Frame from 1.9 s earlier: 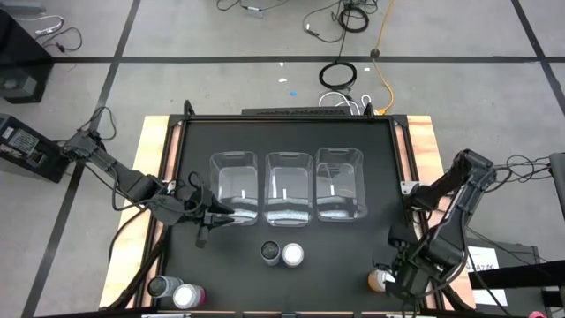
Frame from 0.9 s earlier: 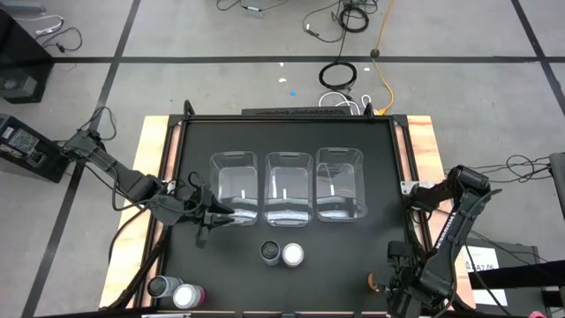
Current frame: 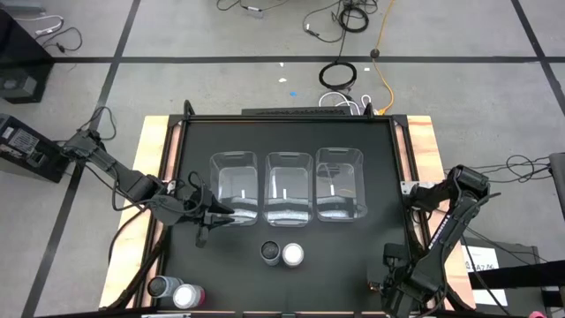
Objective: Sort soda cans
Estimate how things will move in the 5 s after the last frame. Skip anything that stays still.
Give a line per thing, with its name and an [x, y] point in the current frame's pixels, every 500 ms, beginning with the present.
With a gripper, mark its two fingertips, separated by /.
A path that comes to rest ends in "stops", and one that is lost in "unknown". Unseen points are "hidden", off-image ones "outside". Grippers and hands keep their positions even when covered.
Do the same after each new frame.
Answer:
orange can with white top: [380, 280] [372, 263] [361, 239] [353, 204] [346, 173] [347, 168] stops
robot's left gripper: [235, 214]/[234, 221] [235, 214]/[235, 221] [235, 214]/[234, 221] [234, 213]/[234, 221] [226, 206]/[225, 213] [222, 202]/[221, 210] stops
robot's right gripper: [384, 290]/[385, 271] [381, 281]/[383, 262] [355, 243]/[360, 224] [340, 195]/[353, 183] [338, 184]/[352, 176] [340, 174]/[354, 168] [341, 170]/[355, 164] [339, 171]/[357, 164] [339, 165]/[357, 157] [343, 164]/[362, 155] [350, 182]/[369, 173]

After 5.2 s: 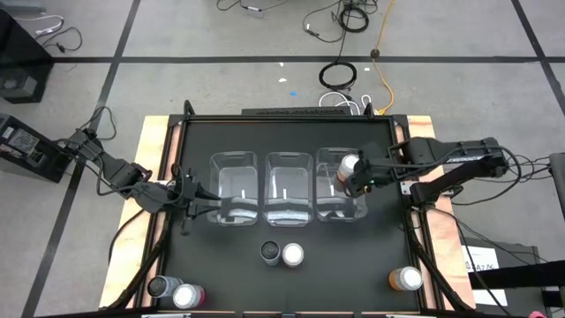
pink can with white top: [292, 255] [292, 255] [292, 255] [292, 255] [292, 255] [292, 255] [293, 255] [295, 254] [299, 249] [298, 213] [295, 178]
robot's right gripper: [350, 185]/[369, 175] [345, 184]/[364, 175] [341, 183]/[360, 175] [289, 218]/[298, 200] [298, 251]/[304, 230] [298, 263]/[300, 240] [291, 267]/[292, 244] [289, 263]/[291, 245] [297, 258]/[301, 240] [294, 216]/[303, 202] [283, 185]/[296, 178]

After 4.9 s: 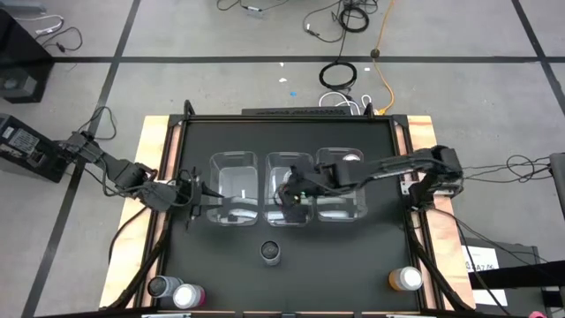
robot's left gripper: [224, 198]/[223, 206] [213, 190]/[212, 197] [208, 187]/[207, 195] stops
robot's right gripper: [283, 188]/[296, 180] [278, 173]/[291, 168] [287, 173]/[302, 168] [291, 170]/[305, 166] [289, 172]/[305, 166] [287, 169]/[305, 161] [298, 169]/[317, 159] [315, 229]/[332, 214] [338, 266]/[354, 248] [355, 284]/[370, 264] [345, 274]/[361, 255]

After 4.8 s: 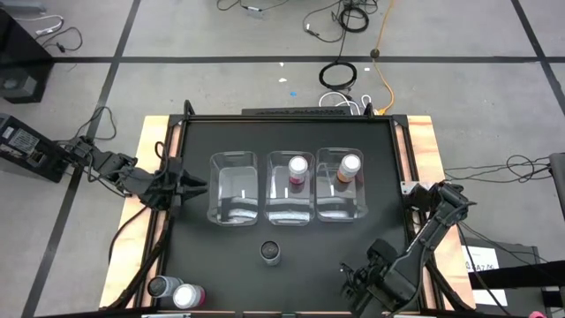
robot's left gripper: [208, 185]/[208, 191] [208, 185]/[208, 190] [209, 185]/[209, 190] [209, 182]/[209, 189] [208, 171]/[210, 188] [209, 172]/[210, 191] [228, 185]/[230, 207] [250, 210]/[252, 235] [258, 227]/[260, 253] [265, 232]/[266, 259] [269, 240]/[271, 266]
robot's right gripper: [349, 278]/[364, 258] [337, 271]/[353, 252] [332, 268]/[348, 250] [329, 263]/[346, 246] [327, 261]/[345, 245] [327, 261]/[345, 245] [330, 263]/[347, 246] [333, 288]/[346, 269] [345, 265]/[353, 248] [348, 254]/[355, 238] [347, 256]/[354, 240]

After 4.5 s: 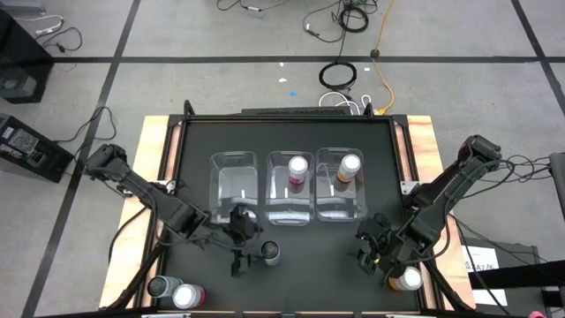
silver can with black top: [270, 253] [270, 253] [270, 253] [270, 253] [270, 253] [269, 253] [240, 212] [220, 179] [225, 167] [239, 166] [245, 166]
robot's left gripper: [265, 232]/[266, 259] [269, 240]/[271, 266] [270, 241]/[272, 266] [274, 239]/[278, 264] [274, 243]/[277, 261] [274, 243]/[277, 261] [250, 199]/[255, 218] [221, 168]/[228, 183] [229, 159]/[234, 174] [241, 155]/[245, 168] [248, 155]/[251, 169]
robot's right gripper: [348, 254]/[355, 238] [347, 256]/[354, 240] [347, 257]/[354, 241] [347, 257]/[354, 241] [347, 257]/[354, 241] [347, 256]/[354, 240] [347, 256]/[354, 240] [343, 249]/[351, 236] [335, 238]/[345, 230] [329, 232]/[340, 225] [329, 232]/[340, 225]

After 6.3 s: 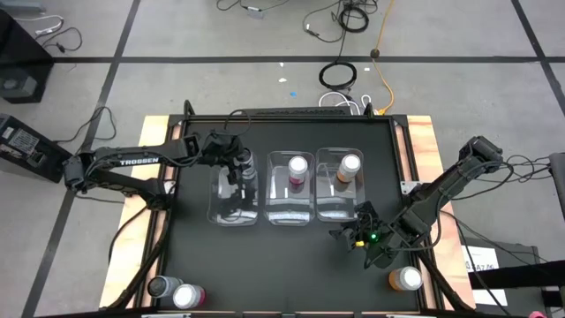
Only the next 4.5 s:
robot's left gripper: [246, 150]/[251, 166] [238, 144]/[243, 161] [216, 156]/[222, 168] [206, 170]/[212, 178] [216, 201]/[225, 212] [213, 242]/[222, 256] [199, 253]/[203, 275] [185, 277]/[179, 302] [193, 295]/outside [201, 283]/[197, 309]
robot's right gripper: [329, 231]/[340, 225] [330, 231]/[340, 225] [330, 233]/[340, 224] [330, 238]/[340, 227] [331, 241]/[340, 230] [332, 244]/[340, 231] [330, 244]/[338, 234] stops

